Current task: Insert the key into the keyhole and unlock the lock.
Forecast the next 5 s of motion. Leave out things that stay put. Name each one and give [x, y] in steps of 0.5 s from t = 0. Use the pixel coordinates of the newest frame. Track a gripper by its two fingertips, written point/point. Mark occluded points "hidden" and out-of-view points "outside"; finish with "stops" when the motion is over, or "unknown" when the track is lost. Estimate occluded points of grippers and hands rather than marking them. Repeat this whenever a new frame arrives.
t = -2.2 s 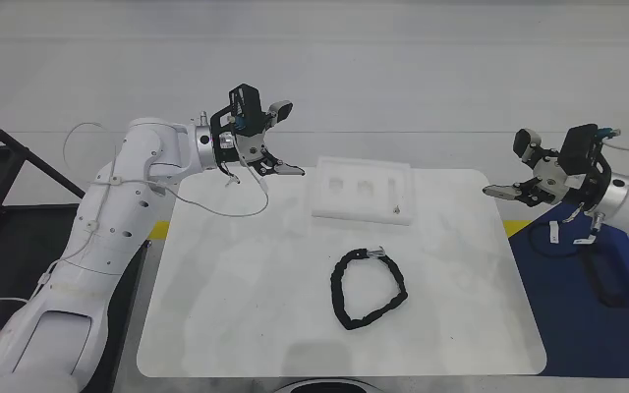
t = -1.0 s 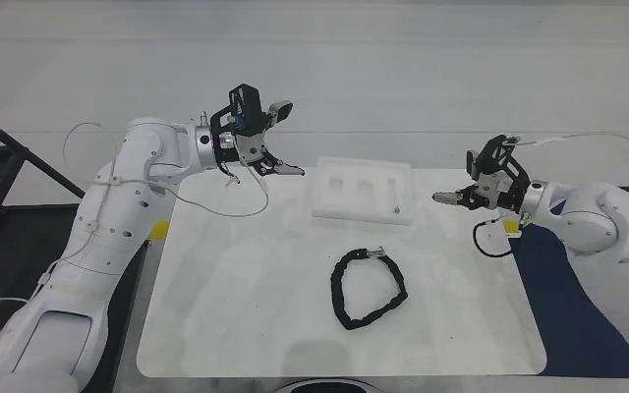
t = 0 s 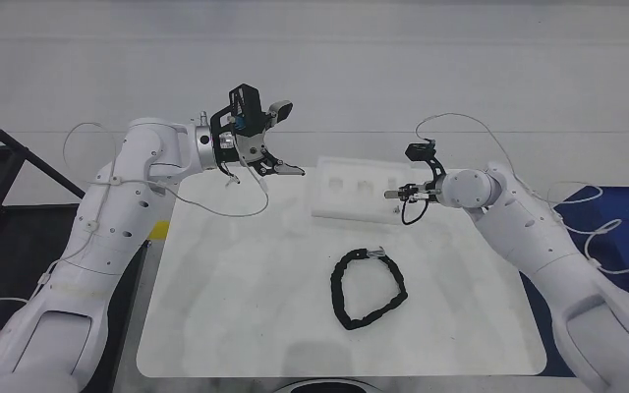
robot's right gripper: [383, 196]/[422, 193] [378, 195]/[417, 197] [378, 195]/[417, 197] [368, 212]/[407, 206] [368, 210]/[406, 206] [379, 208]/[399, 207] [383, 208]/[400, 207] [386, 210]/[397, 209] [392, 212]/[395, 212] [394, 205]/[396, 205] [390, 199]/[391, 199]

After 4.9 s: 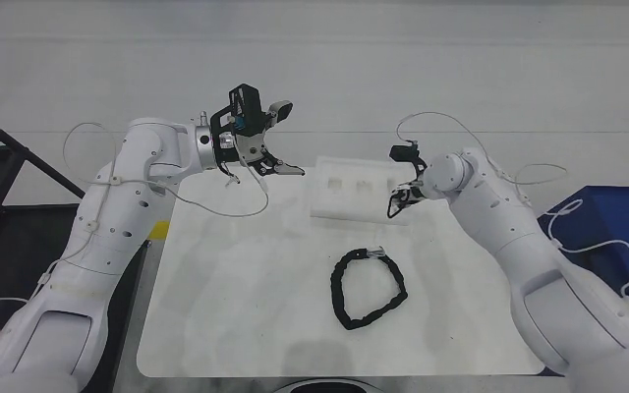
small silver key: hidden hidden [407, 200] [431, 194] stops
robot's left gripper: [292, 105]/[304, 176] [292, 105]/[304, 176] [292, 105]/[304, 176] [292, 105]/[304, 176] [295, 116]/[308, 183] [332, 175]/[334, 231] [352, 211]/[348, 262] [354, 216]/[350, 267] [354, 217]/[350, 267] [359, 219]/[362, 270] [365, 230]/[365, 280]
robot's right gripper: [391, 201]/[393, 201] [384, 201]/[385, 201] [411, 199]/[412, 199] [437, 190]/[437, 190] stops

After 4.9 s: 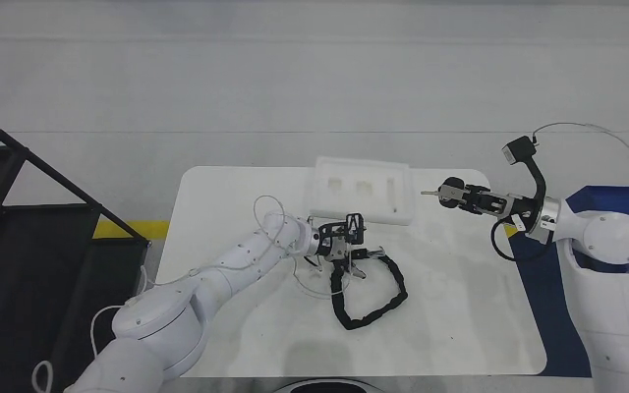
black chain lock: [368, 288] [368, 288] [368, 288] [367, 287] [365, 284] [363, 281] [360, 279] [359, 279] [359, 279] [360, 278] [371, 270]
robot's left gripper: [364, 229]/[365, 280] [369, 234]/[369, 275] [375, 242]/[374, 268] [375, 248]/[374, 271] [373, 246]/[373, 247] [370, 236]/[370, 238] [359, 237]/[359, 238] [352, 224]/[359, 248] [352, 228]/[359, 250] [359, 235]/[359, 236] [385, 227]/[385, 229]

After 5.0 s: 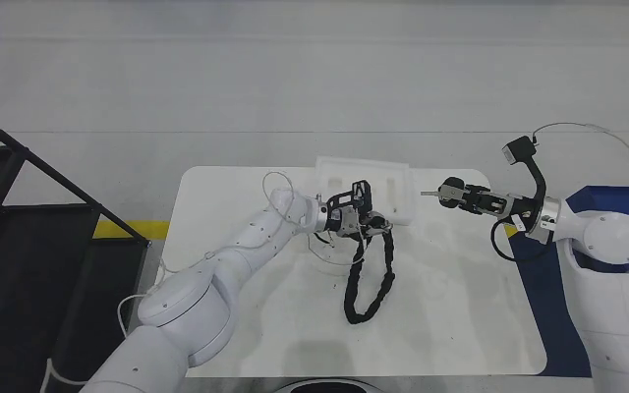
small silver key: [435, 193] [458, 208] [481, 223] [483, 222] [486, 220] [490, 216] [493, 211] [489, 212] [488, 211] stops
black chain lock: [371, 270] [392, 250] [413, 230] [414, 235] [417, 236] [424, 226] [438, 234] [437, 225] [438, 232] stops
robot's left gripper: [385, 227]/[385, 229] [413, 222]/[413, 224] [435, 220]/[435, 222] [444, 215]/[444, 217] [444, 215]/[444, 217] [458, 207]/[457, 209] [469, 206]/[469, 208] stops
robot's right gripper: [437, 190]/[437, 190] [450, 201]/[451, 201] [483, 219]/[483, 219] [490, 216]/[489, 216] [487, 216]/[487, 216] [491, 214]/[492, 214] [492, 207]/[493, 207] [491, 207]/[492, 207] [490, 205]/[491, 205] [488, 204]/[489, 204] [484, 206]/[486, 206]

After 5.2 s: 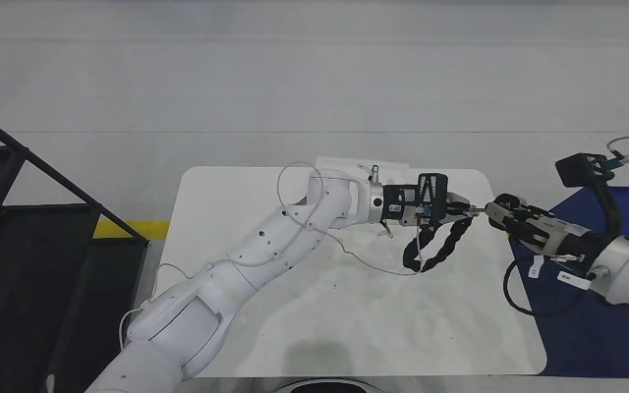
small silver key: [485, 209] [482, 210] [480, 211] [477, 209] [474, 207] [472, 196] [469, 196] [466, 193] [466, 195] [467, 202] [464, 208]
black chain lock: [439, 235] [439, 232] [438, 229] [437, 230] [436, 232] [428, 226] [423, 233] [420, 226] [423, 229] [422, 235] [417, 232]
robot's left gripper: [471, 209]/[470, 211] [471, 209]/[471, 211] [473, 209]/[473, 211] [474, 211]/[474, 213] [470, 207]/[470, 209] [451, 197]/[452, 200] [451, 200]/[451, 202] [447, 203]/[447, 205] [449, 205]/[450, 207] [450, 211]/[450, 213] [451, 213]/[451, 215]
robot's right gripper: [485, 206]/[486, 206] [482, 208]/[483, 208] [480, 208]/[481, 208] [476, 211]/[477, 210] [462, 206]/[499, 202] [456, 249]/[499, 192] [445, 269]/[481, 204] [442, 257]/[483, 189] [434, 259]/[471, 190] [435, 258]/[469, 189] [437, 269]/[462, 198]

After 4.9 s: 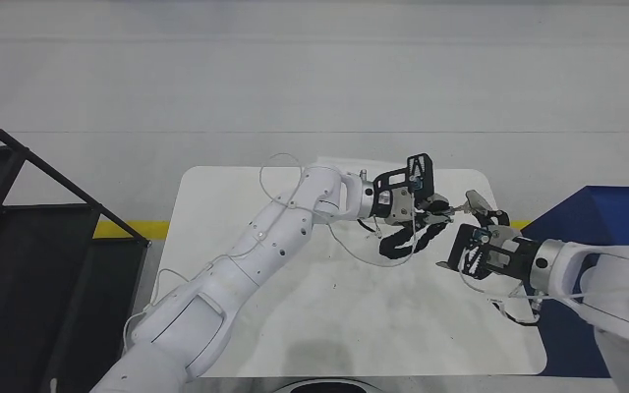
small silver key: [465, 206] [460, 216] [444, 217] [444, 226] [445, 228] [446, 229] [435, 229] [395, 240] [379, 251] [377, 259] [377, 259]
black chain lock: [417, 230] [416, 242] [401, 238] [398, 247] [398, 245] [401, 246] [396, 254] [377, 259] [371, 262] stops
robot's left gripper: [451, 212]/[451, 214] [444, 221]/[444, 223] [428, 222]/[427, 224] [426, 228]/[426, 230] [427, 228]/[426, 230] [430, 229]/[430, 231] [427, 226]/[427, 228] [380, 237]/[380, 239] [358, 236]/[363, 260] [348, 140]/[362, 202] [282, 103]/[305, 176]
robot's right gripper: [436, 271]/[460, 199] [452, 266]/[473, 193] [445, 257]/[458, 197] [442, 238]/[446, 217] [440, 236]/[442, 223] [435, 231]/[436, 229] [435, 229]/[437, 226] [451, 253]/[472, 197] [448, 257]/[467, 196] [457, 235]/[471, 175] [465, 205]/[480, 146]

